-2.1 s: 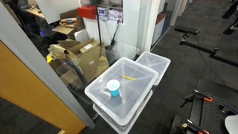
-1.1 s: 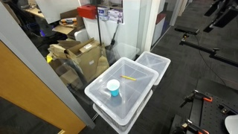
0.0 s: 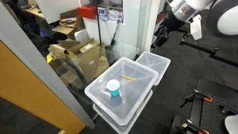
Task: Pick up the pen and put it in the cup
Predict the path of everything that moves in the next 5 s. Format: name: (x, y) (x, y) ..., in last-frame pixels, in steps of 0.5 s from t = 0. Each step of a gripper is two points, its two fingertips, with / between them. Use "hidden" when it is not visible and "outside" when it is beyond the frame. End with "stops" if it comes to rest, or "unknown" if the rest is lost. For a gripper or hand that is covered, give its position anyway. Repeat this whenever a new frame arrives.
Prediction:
gripper: (155, 35)/(152, 46) (144, 43)/(142, 53) (139, 48)/(137, 57) (138, 52)/(137, 61) (136, 57)/(135, 66) (134, 61)/(133, 70) (135, 62)/(134, 71) (134, 66)/(132, 74) (131, 67)/(129, 74) (129, 68)/(125, 75) (128, 70)/(125, 77)

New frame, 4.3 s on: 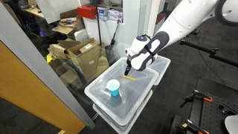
yellow pen: (128, 78) (128, 78) (128, 78) (128, 78) (128, 78) (128, 78) (128, 77) (126, 75) (124, 73) (124, 71) (124, 69)
gripper: (129, 67)/(126, 75) (128, 70)/(125, 76) (128, 72)/(125, 79) (128, 73)/(125, 78) (128, 75)/(126, 79) (127, 77)/(127, 78) (126, 77)/(126, 77) (124, 74)/(124, 75) (122, 72)/(122, 73) (122, 70)/(122, 70) (123, 68)/(123, 69)

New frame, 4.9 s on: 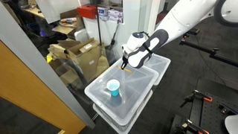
yellow pen: (124, 69) (127, 68) (130, 68) (134, 67) (135, 65) (136, 63) (136, 60) hidden hidden (133, 57) (130, 56)
gripper: (123, 68)/(123, 69) (126, 67)/(126, 68) (129, 67)/(129, 68) (132, 68)/(132, 68) (135, 66)/(135, 66) (135, 64)/(136, 64) (134, 61)/(135, 62) (135, 60)/(135, 60) (135, 60)/(135, 61) (133, 60)/(134, 60) (130, 57)/(131, 57)

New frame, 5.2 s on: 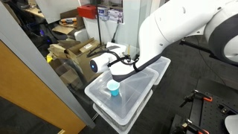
yellow pen: (129, 56) (124, 57) (120, 61) (118, 63) (116, 66) (114, 68) (113, 70) (112, 72) (112, 76) (112, 78) (112, 79)
gripper: (128, 56)/(129, 57) (123, 57)/(124, 57) (119, 59)/(120, 59) (117, 62)/(118, 62) (115, 65)/(116, 65) (112, 66)/(113, 66) (111, 69)/(112, 69) (111, 72)/(112, 72) (112, 76)/(113, 76) (112, 77)/(113, 77) (109, 78)/(117, 78)

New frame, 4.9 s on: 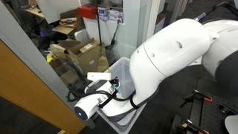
gripper: (110, 78)/(116, 78) (108, 79)/(119, 79) (110, 81)/(121, 82) (113, 79)/(124, 81) (114, 78)/(125, 80) (114, 77)/(125, 79) (113, 75)/(124, 78) (113, 74)/(123, 77) (112, 75)/(122, 77) (111, 73)/(121, 76) (114, 69)/(124, 72)

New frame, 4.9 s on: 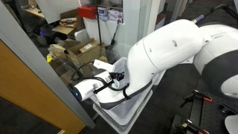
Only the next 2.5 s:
gripper: (113, 70)/(123, 73) (118, 64)/(128, 68) (124, 60)/(134, 64) (128, 56)/(139, 60) (128, 55)/(140, 58) (126, 56)/(138, 56)

